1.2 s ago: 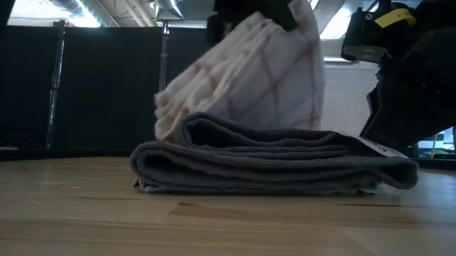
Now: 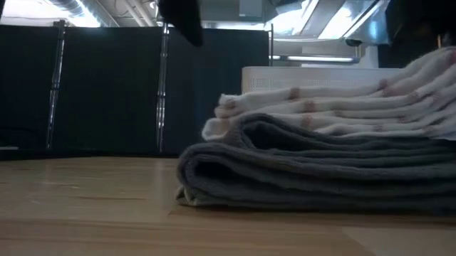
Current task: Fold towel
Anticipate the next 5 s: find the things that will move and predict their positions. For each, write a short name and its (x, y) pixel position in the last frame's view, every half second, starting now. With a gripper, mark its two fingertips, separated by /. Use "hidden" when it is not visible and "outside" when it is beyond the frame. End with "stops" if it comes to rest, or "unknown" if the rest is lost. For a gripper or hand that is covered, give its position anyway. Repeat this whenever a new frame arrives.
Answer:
white checked towel: (342, 108) (333, 105) (326, 106) (329, 105) (329, 105) (329, 104) (319, 107) (311, 111) (311, 114) (319, 117) (319, 117)
left gripper: (200, 46)/(187, 34) (246, 97)/(224, 96) (249, 126)/(228, 128) (239, 128)/(230, 129) (235, 112)/(217, 118) (236, 79)/(186, 94) (219, 88)/(173, 90) (195, 81)/(166, 77) (155, 48)/(146, 43) (136, 41)/(123, 40) (131, 44)/(112, 53)
right gripper: (427, 89)/(413, 92) (420, 103)/(413, 100) (393, 102)/(388, 97) (400, 101)/(395, 96) (406, 101)/(401, 96) (420, 100)/(413, 95) (427, 103)/(420, 97) (426, 101)/(413, 92) (420, 90)/(403, 80) outside outside

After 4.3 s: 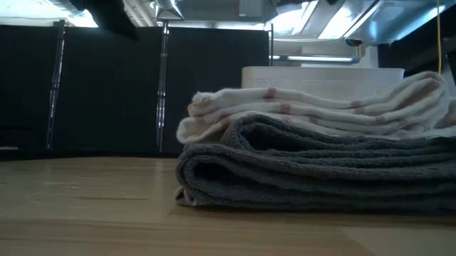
left gripper: (138, 40)/(127, 36) (133, 43)/(116, 48) (128, 46)/(106, 60) (123, 49)/(97, 71) (115, 55)/(91, 77) (113, 57)/(89, 80) stops
right gripper: outside outside outside (347, 56)/(372, 90) (359, 55)/(383, 89) (363, 55)/(387, 89) stops

